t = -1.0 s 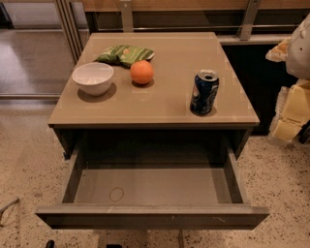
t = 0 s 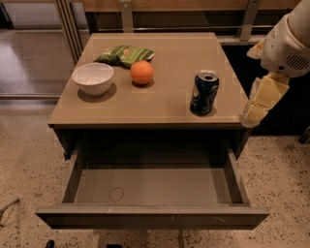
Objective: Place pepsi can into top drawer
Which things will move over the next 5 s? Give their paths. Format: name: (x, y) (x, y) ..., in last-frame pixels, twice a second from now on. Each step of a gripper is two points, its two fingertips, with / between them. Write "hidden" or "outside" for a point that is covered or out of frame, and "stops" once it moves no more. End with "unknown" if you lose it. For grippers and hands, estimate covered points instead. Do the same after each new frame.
blue pepsi can: (204, 93) (204, 93) (204, 93) (204, 93) (204, 93) (204, 93) (204, 91) (203, 89) (203, 89) (209, 94) (218, 110)
robot gripper with yellow fingers: (247, 124)/(248, 54) (239, 119)/(244, 53) (232, 115)/(240, 51) (223, 109)/(234, 49) (212, 100)/(225, 45) (204, 104)/(218, 55) (199, 102)/(210, 65) (197, 97)/(203, 74) (196, 96)/(201, 76) (202, 103)/(208, 79) (213, 121)/(217, 93)

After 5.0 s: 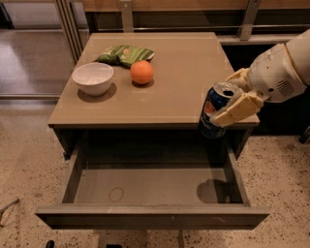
blue pepsi can: (218, 110) (217, 116) (209, 139) (199, 163) (194, 174) (185, 175) (176, 176) stops
robot gripper with yellow fingers: (213, 121)/(217, 93) (210, 127)/(214, 99) (203, 152)/(207, 122) (195, 177)/(196, 146) (189, 188)/(189, 156) (180, 189)/(179, 159) (172, 189)/(171, 162) (171, 189)/(171, 163) (171, 190)/(170, 165) (172, 193)/(172, 160) (178, 201)/(175, 145)

